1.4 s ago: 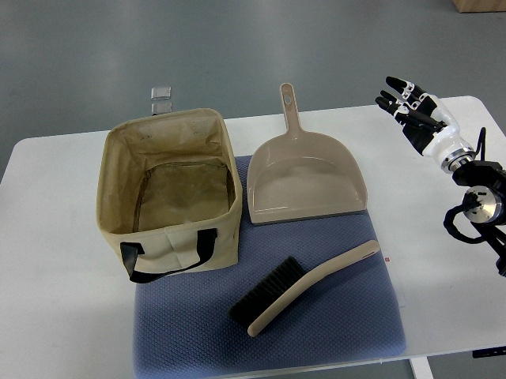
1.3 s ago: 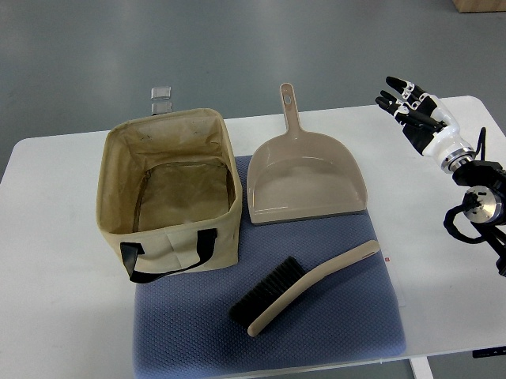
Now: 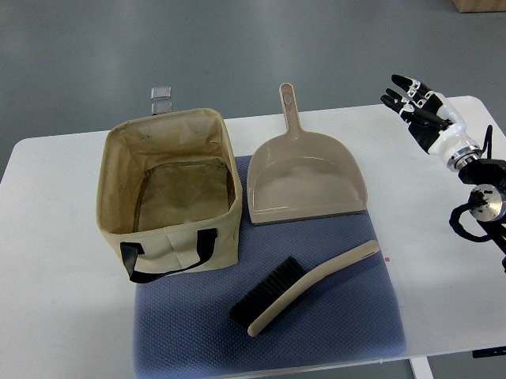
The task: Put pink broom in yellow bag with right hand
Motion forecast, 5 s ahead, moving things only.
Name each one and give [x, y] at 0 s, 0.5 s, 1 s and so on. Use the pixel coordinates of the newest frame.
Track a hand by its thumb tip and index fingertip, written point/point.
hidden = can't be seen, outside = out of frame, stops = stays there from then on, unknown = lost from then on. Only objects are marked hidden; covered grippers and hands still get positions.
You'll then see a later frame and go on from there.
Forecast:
pink hand broom with black bristles: [297, 288] [297, 288] [297, 288] [297, 288] [297, 288] [297, 288] [297, 288] [298, 278] [301, 259] [308, 189] [260, 176]
black and white five-fingered robot hand: [402, 114]/[392, 77] [406, 111]/[397, 74] [412, 108]/[398, 70] [346, 171]/[324, 116] [335, 255]/[291, 205] [334, 282]/[288, 241] [328, 280]/[292, 250] [331, 261]/[305, 243] [338, 234]/[321, 228] [350, 170]/[333, 160] [299, 146]/[280, 134]

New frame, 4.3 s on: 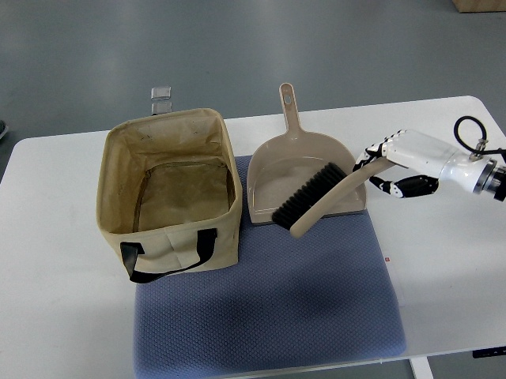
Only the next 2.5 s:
pink hand broom with black bristles: [327, 194] [279, 181] [232, 168] [200, 162] [192, 168] [183, 173]
black and white five-fingered robot hand: [370, 179]/[353, 171] [319, 156]/[301, 145] [269, 132]/[249, 119] [263, 105]/[247, 88] [322, 75]/[321, 51] [382, 45]/[394, 14]

